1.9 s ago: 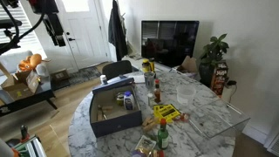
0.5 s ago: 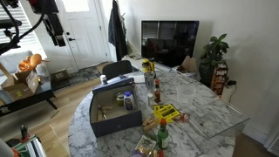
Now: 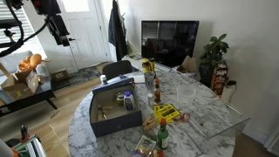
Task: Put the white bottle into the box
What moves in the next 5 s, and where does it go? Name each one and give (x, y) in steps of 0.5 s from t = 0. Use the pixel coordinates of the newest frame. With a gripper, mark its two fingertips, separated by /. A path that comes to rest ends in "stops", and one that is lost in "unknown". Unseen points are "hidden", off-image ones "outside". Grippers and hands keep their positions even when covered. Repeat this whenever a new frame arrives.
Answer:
gripper: (67, 47)/(61, 46) (87, 56)/(76, 54) (96, 60)/(84, 60) (95, 67)/(84, 66) (96, 66)/(85, 65) (106, 73)/(95, 72) (102, 76)/(92, 77) (103, 76)/(94, 78) (106, 73)/(96, 76) (110, 76)/(100, 79) (106, 79)/(101, 80)

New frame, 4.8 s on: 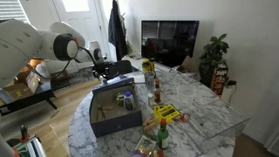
white pill bottle: (104, 81) (103, 79) (108, 68) (108, 68) (108, 69) (111, 70) (110, 83) (110, 102) (115, 94) (121, 98) (124, 105)
gripper: (108, 79)/(100, 80) (106, 78)/(101, 79) (111, 64)/(106, 65) (110, 66)/(105, 66) (108, 67)/(103, 67) (116, 63)/(112, 63) (110, 82)/(108, 80) (108, 105)/(108, 100) (115, 93)/(114, 88) (122, 98)/(120, 94) (125, 106)/(123, 101)

